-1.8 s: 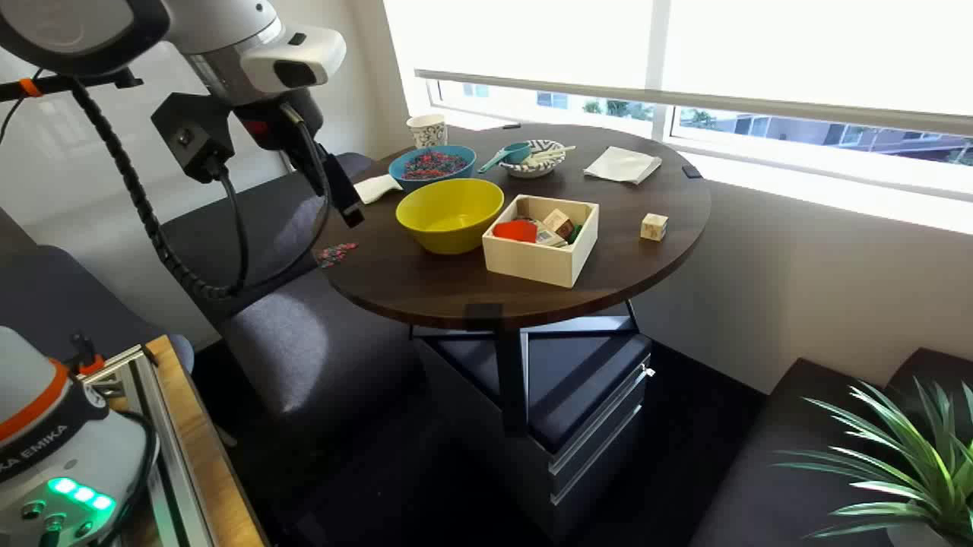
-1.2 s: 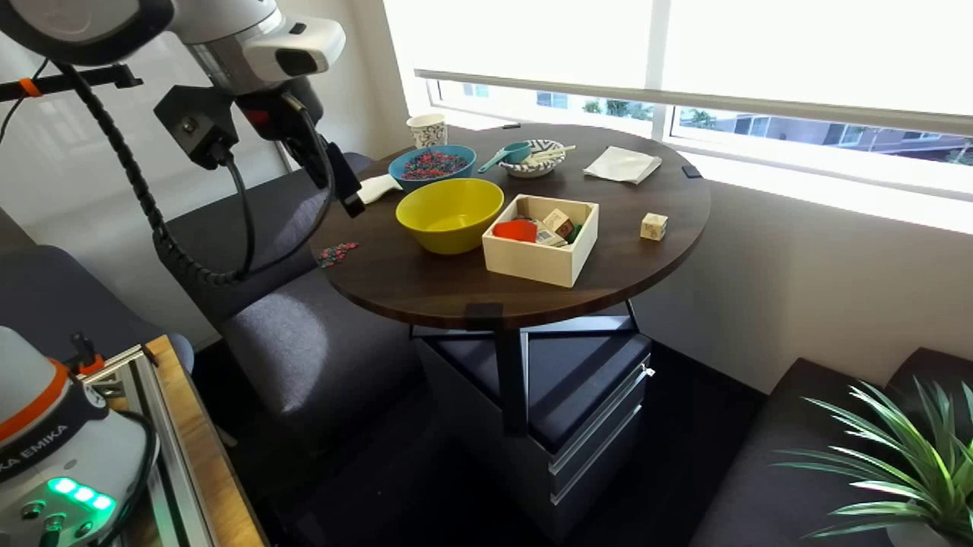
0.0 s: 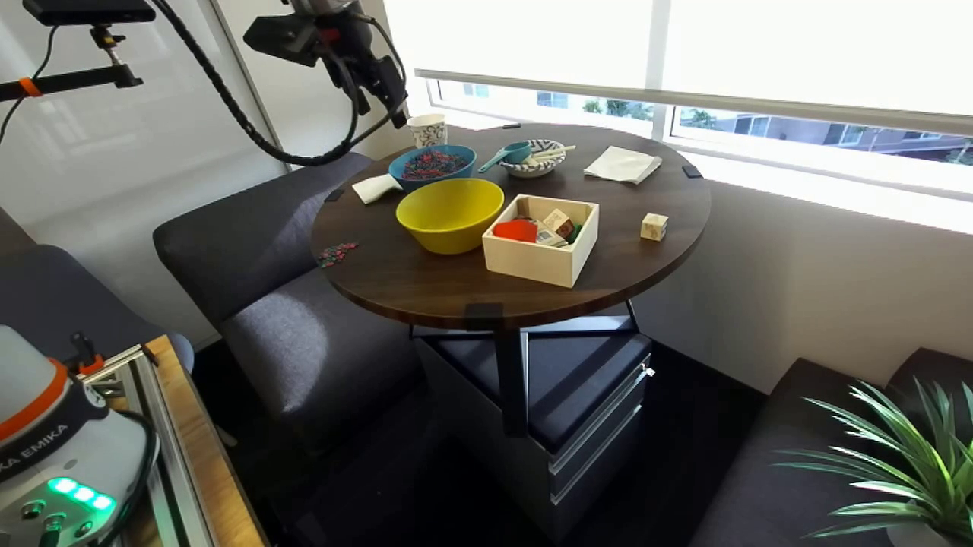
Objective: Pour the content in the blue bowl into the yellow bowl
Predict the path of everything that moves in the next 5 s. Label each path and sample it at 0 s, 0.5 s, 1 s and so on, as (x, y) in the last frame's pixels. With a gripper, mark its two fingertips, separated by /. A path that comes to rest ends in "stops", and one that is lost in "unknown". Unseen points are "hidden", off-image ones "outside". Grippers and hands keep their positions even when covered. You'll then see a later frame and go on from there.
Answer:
gripper: (401, 126)/(367, 115) (443, 132)/(401, 122) (445, 130)/(403, 120) (451, 142)/(410, 131) (462, 144)/(422, 132) (478, 167)/(438, 155) (474, 175)/(439, 165) (468, 182)/(449, 176) (462, 181)/(459, 180) (455, 181)/(453, 180) (470, 182)/(467, 180)

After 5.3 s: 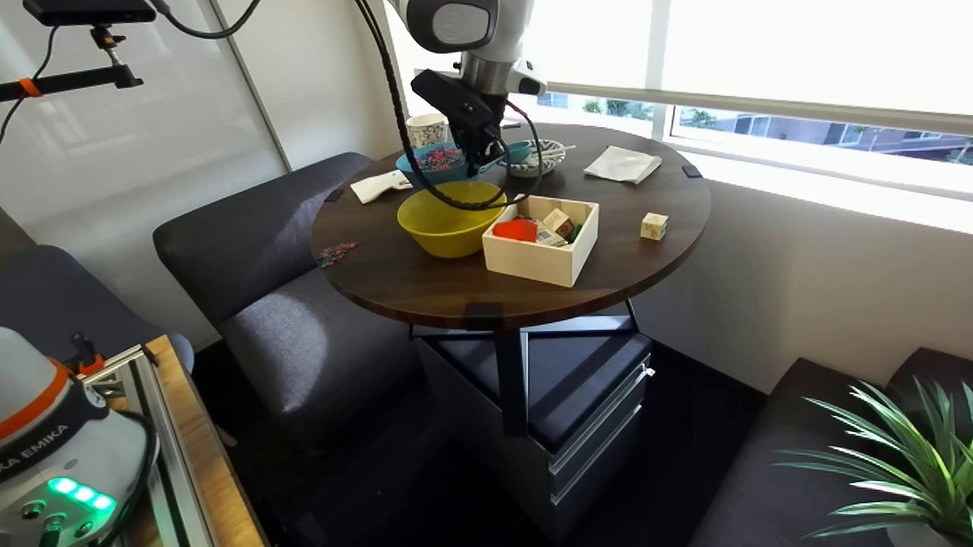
blue bowl: (439, 166) (442, 166) (442, 167) (442, 167) (442, 167) (441, 168) (438, 169) (447, 166) (459, 146) (442, 136) (401, 153)
pile of colorful small pieces: (439, 161) (443, 161) (444, 163) (444, 163) (444, 163) (443, 163) (440, 163) (449, 160) (461, 136) (446, 123) (407, 139)
gripper: (471, 178)/(469, 176) (476, 172)/(464, 162) (483, 174)/(457, 152) (483, 176)/(454, 152) (482, 177)/(454, 154) (471, 180)/(459, 170) (464, 179)/(462, 178) (474, 177)/(473, 176) (491, 152)/(489, 150) (477, 124)/(475, 123) (432, 157)/(429, 155)

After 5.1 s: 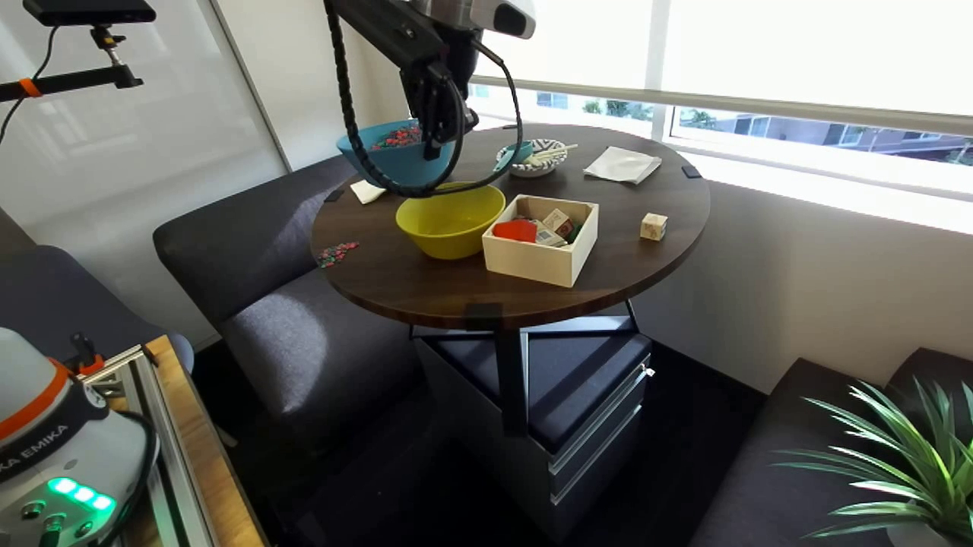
blue bowl: (395, 155) (391, 156) (393, 164) (407, 185) (436, 182) (454, 169) (454, 170) (462, 172) (470, 163) stops
pile of colorful small pieces: (401, 141) (398, 143) (401, 150) (409, 172) hidden hidden hidden hidden hidden hidden (452, 210)
gripper: (430, 161)/(428, 158) (426, 162)/(423, 160) (426, 162)/(423, 160) (440, 199)/(437, 196) (468, 182)/(466, 180) (489, 157)/(487, 156) (488, 149)/(485, 149) (496, 148)/(493, 149) (504, 127)/(501, 128) (503, 112)/(501, 114) (500, 126)/(498, 128)

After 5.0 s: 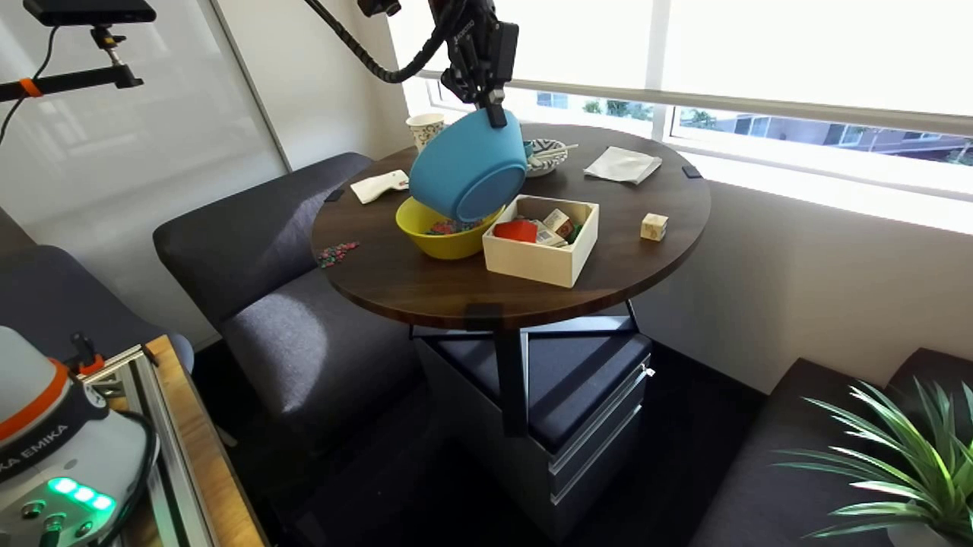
blue bowl: (468, 164) (467, 164) (470, 156) (471, 145) (465, 129) (461, 116) (458, 104) (466, 102) (478, 108) (437, 90) (405, 111)
gripper: (500, 126)/(498, 128) (497, 128)/(494, 130) (500, 111)/(498, 113) (497, 96)/(494, 99) (486, 70)/(484, 74) (475, 37)/(473, 42) (469, 22)/(468, 27) (485, 44)/(483, 48) (506, 64)/(503, 67) (464, 61)/(461, 62) (433, 89)/(431, 89)

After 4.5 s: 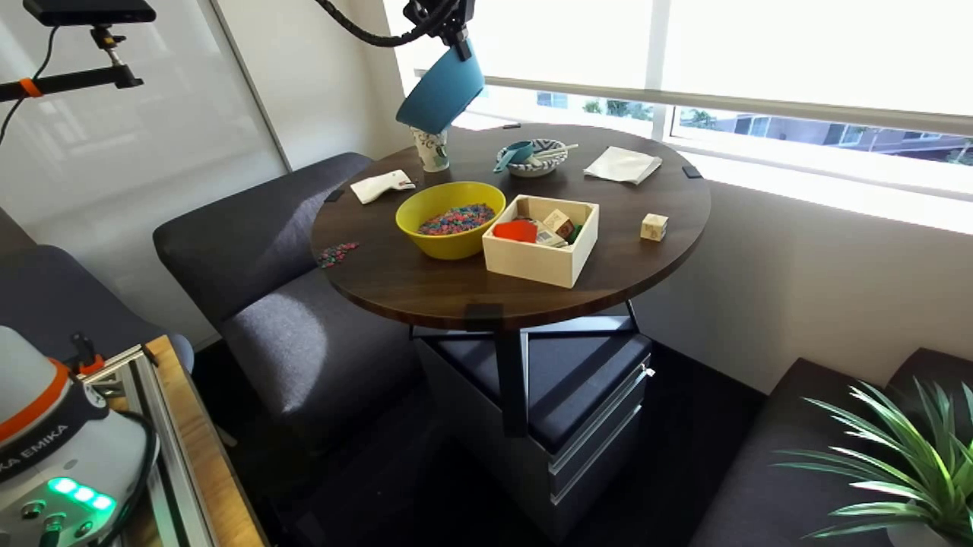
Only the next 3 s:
blue bowl: (439, 88) (407, 109) (380, 132) (376, 152) (385, 156) (398, 165) (411, 174)
gripper: (467, 60)/(464, 61) (434, 86)/(431, 86) (417, 133)/(414, 132) (423, 149)/(420, 148) (429, 154)/(426, 153) (450, 172)/(448, 170) (472, 176)/(448, 164)

